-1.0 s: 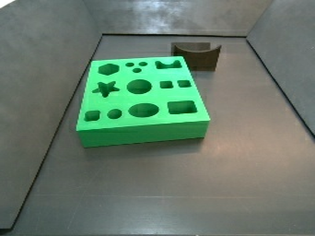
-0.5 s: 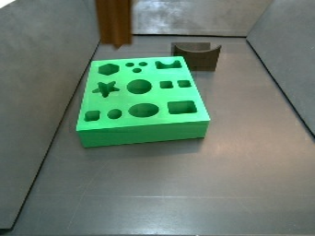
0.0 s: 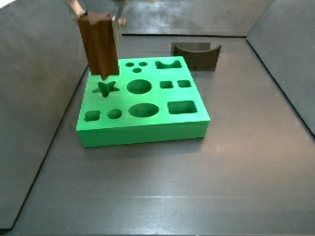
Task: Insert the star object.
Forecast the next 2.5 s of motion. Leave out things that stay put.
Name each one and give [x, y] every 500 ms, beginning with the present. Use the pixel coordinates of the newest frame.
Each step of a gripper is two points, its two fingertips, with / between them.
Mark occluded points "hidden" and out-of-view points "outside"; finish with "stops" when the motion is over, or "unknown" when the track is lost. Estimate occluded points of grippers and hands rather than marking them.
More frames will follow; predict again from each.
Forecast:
brown star peg: [99, 45] [103, 64] [102, 65] [103, 65] [104, 67] [105, 73]
gripper: [88, 35]/[117, 42] [93, 56]/[120, 63] [91, 57]/[118, 64] [91, 58]/[119, 65] [93, 60]/[121, 67] [94, 66]/[121, 73]

